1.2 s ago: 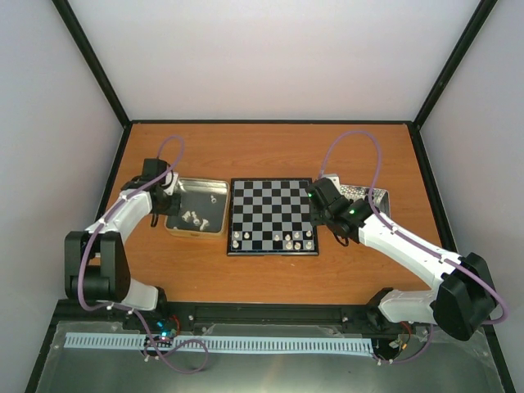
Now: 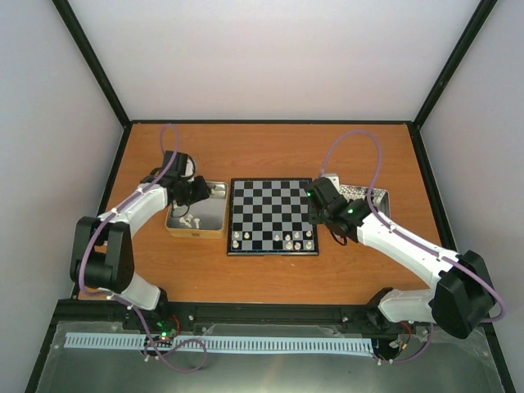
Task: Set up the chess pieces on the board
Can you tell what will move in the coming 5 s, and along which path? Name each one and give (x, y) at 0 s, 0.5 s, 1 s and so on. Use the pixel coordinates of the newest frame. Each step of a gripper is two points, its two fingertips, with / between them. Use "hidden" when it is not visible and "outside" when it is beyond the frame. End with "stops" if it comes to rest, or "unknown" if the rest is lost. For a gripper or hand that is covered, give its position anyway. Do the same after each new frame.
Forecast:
white chess queen: (215, 192) (214, 193) (214, 194) (214, 196) (214, 197) (214, 199) (214, 200) (214, 202) (214, 203) stops
left gripper: (206, 197)/(210, 191) (207, 198)/(211, 192) (207, 199)/(212, 192) (208, 199)/(212, 193) (208, 200)/(213, 194) (208, 200)/(213, 195) (209, 201)/(214, 196) (209, 201)/(215, 197) (210, 202)/(215, 198) (210, 203)/(216, 198) (210, 205)/(216, 202)
right gripper: (311, 223)/(309, 213) (308, 222)/(306, 211) (304, 220)/(302, 209) (301, 219)/(299, 207) (297, 217)/(295, 205) (294, 215)/(292, 203) (290, 214)/(288, 201) (287, 212)/(285, 199) (283, 211)/(281, 197) (280, 209)/(278, 195) (278, 208)/(275, 194)

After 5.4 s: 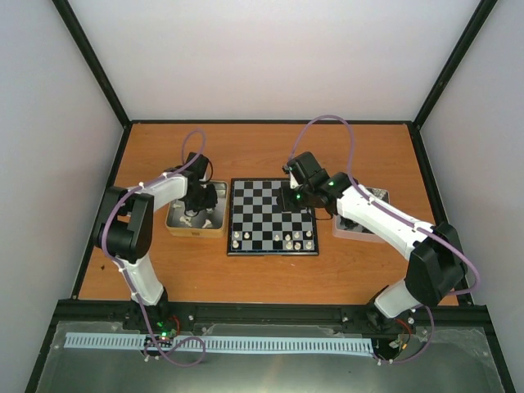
white chess queen: (210, 210) (208, 210) (223, 201) (235, 199) hidden hidden hidden hidden hidden hidden hidden
left gripper: (206, 210)/(214, 208) (205, 211)/(212, 209) (222, 206)/(224, 203) (237, 205)/(235, 199) (230, 204)/(230, 195) (215, 199)/(218, 187) (200, 194)/(205, 179) (201, 200)/(205, 183) (201, 206)/(205, 189) stops
right gripper: (279, 208)/(277, 194) (275, 206)/(273, 193) (254, 199)/(251, 191) (238, 199)/(234, 194) (245, 212)/(240, 208) (258, 232)/(253, 227) (270, 251)/(265, 246) (269, 250)/(264, 246) (268, 247)/(262, 245) (268, 247)/(261, 243) (274, 244)/(266, 240)

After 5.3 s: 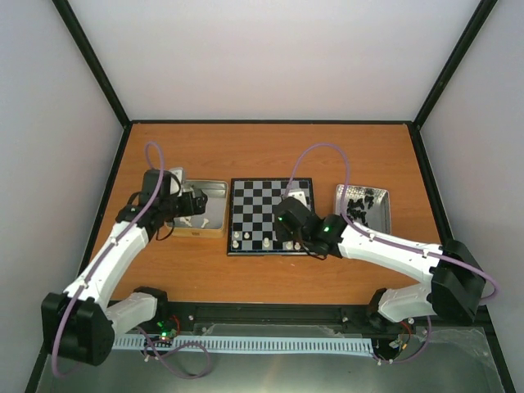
white chess pawn: hidden hidden hidden (176, 205) (177, 204) (178, 202) hidden (223, 192) (225, 186) (227, 181) (228, 183)
left gripper: (204, 208)/(207, 196) (195, 207)/(199, 199) (186, 207)/(191, 202) (178, 206)/(183, 205) (179, 205)/(184, 205) (181, 204)/(186, 205) (198, 197)/(203, 194) (220, 193)/(222, 189) (224, 188)/(226, 183) stops
right gripper: (283, 241)/(277, 237) (286, 238)/(280, 235) (288, 236)/(282, 233) (291, 234)/(285, 232) (290, 234)/(284, 231) (289, 233)/(284, 230) (283, 228)/(277, 223) (275, 215)/(268, 202) (253, 207)/(246, 193) (234, 200)/(228, 187) (233, 194)/(229, 184)

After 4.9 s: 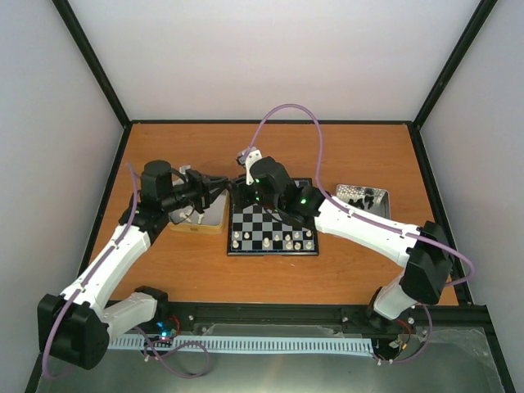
white chess pawn: (228, 183) (229, 192) (245, 219) (257, 238) (258, 232) (255, 235) (255, 234) (255, 236) stops
left gripper: (227, 185)/(228, 179) (230, 194)/(231, 188) (245, 221)/(246, 216) (255, 240)/(259, 235) (255, 234)/(258, 229) (252, 238)/(256, 233) (253, 236)/(256, 231) (252, 238)/(257, 233) (254, 238)/(259, 234) (251, 238)/(261, 230) (233, 216)/(241, 209)
right gripper: (232, 194)/(228, 183) (239, 198)/(234, 188) (273, 212)/(267, 197) (289, 214)/(285, 198) (295, 217)/(292, 201) (298, 219)/(294, 202) (301, 220)/(298, 203) (305, 221)/(302, 205) stops

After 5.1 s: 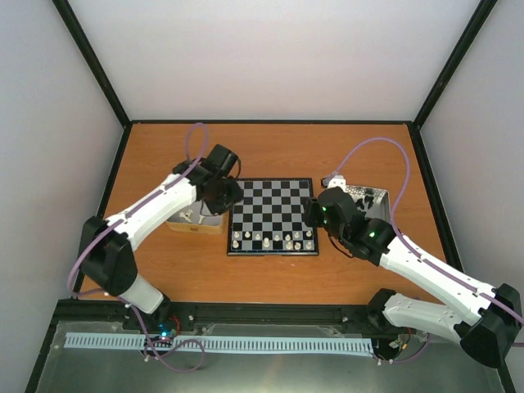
white chess pawn: (190, 213) (190, 213) (190, 213) (189, 213) (189, 213) hidden hidden (264, 215) hidden hidden hidden
left gripper: (227, 208)/(234, 202) (177, 216)/(186, 214) (182, 214)/(192, 217) (187, 214)/(195, 220) (196, 212)/(202, 217) (217, 206)/(221, 207) (238, 200)/(241, 198) (256, 209)/(257, 205) (261, 224)/(264, 221) (260, 230)/(265, 227) (262, 233)/(267, 230)
right gripper: (306, 223)/(304, 207) (304, 221)/(301, 205) (304, 221)/(302, 205) (305, 221)/(302, 205) (305, 221)/(302, 205) (305, 221)/(303, 205) (306, 221)/(304, 205) (311, 223)/(309, 206) (316, 225)/(313, 208) stops

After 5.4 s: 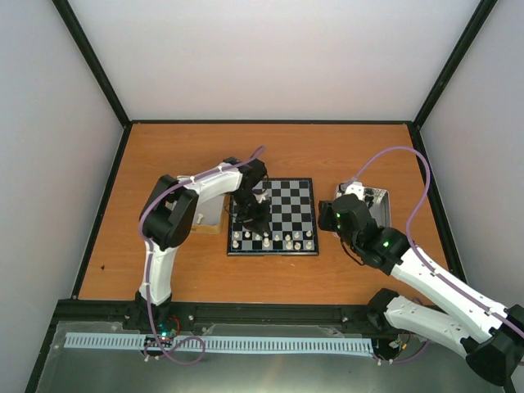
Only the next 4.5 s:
white chess bishop: (200, 219) (200, 219) (200, 219) (200, 219) (201, 219) (202, 219) (203, 219) (203, 216) (213, 196) (230, 185)
left gripper: (264, 235)/(269, 233) (252, 209)/(261, 207) (227, 210)/(239, 206) (198, 218)/(214, 212) (198, 218)/(211, 213) (199, 217)/(210, 214) (200, 217)/(209, 215) (200, 214)/(208, 213) (211, 195)/(217, 191) (228, 186)/(232, 180)
right gripper: (321, 227)/(319, 209) (321, 227)/(319, 209) (318, 227)/(316, 211) (314, 227)/(312, 214) (315, 225)/(313, 212) (316, 223)/(314, 211) (317, 222)/(314, 210) (317, 222)/(315, 210) (296, 209)/(293, 196) (257, 198)/(253, 184)

